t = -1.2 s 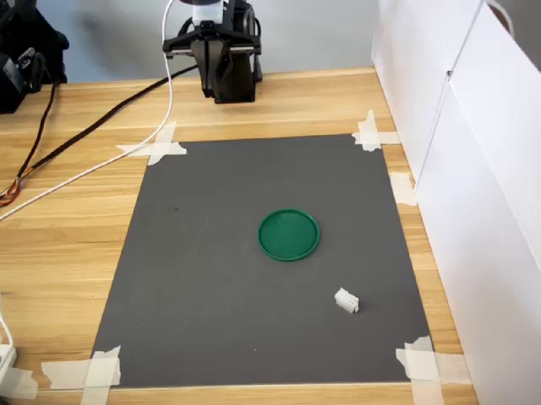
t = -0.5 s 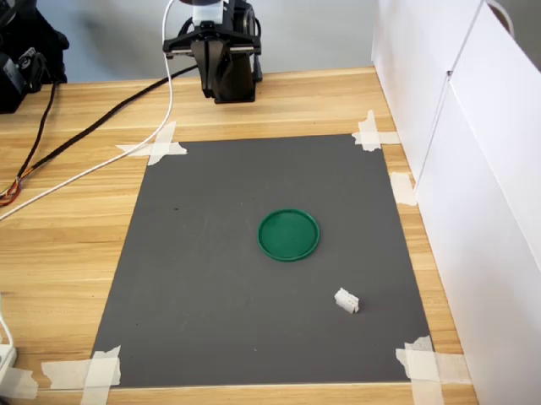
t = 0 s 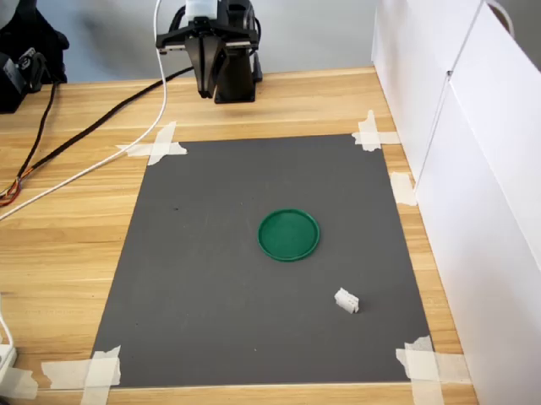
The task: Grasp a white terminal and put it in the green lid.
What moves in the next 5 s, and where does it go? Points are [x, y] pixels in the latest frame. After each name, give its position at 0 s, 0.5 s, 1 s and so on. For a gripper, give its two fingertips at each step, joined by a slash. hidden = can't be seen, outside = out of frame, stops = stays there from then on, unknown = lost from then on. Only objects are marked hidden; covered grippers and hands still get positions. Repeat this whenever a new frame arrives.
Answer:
white terminal block: [347, 300] [347, 300] [347, 300] [347, 300] [347, 300] [347, 300] [347, 300] [347, 300] [347, 300] [347, 300] [345, 288]
gripper: [209, 97]/[209, 97] [197, 123]/[197, 123] [197, 153]/[197, 153] [253, 167]/[253, 167] [319, 188]/[311, 196] [359, 184]/[322, 228] [379, 228]/[338, 273] [368, 260]/[332, 300] [359, 273]/[327, 312] [353, 282]/[331, 309] [344, 288]/[339, 294]

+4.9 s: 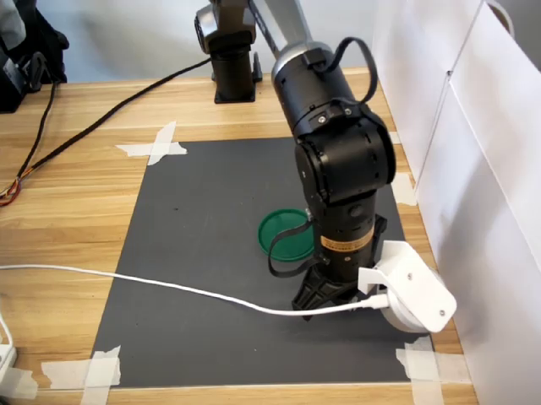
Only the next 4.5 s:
white terminal block: [347, 300] [336, 241] [321, 192] [295, 194] [272, 215] [282, 222] [288, 223] stops
gripper: [345, 291]/[340, 298] [340, 253]/[333, 259] [313, 185]/[307, 191] [295, 188]/[290, 194] [270, 211]/[264, 216] [281, 219]/[277, 225] [294, 207]/[279, 231] [304, 152]/[300, 154] [199, 17]/[199, 17] [213, 39]/[213, 39]

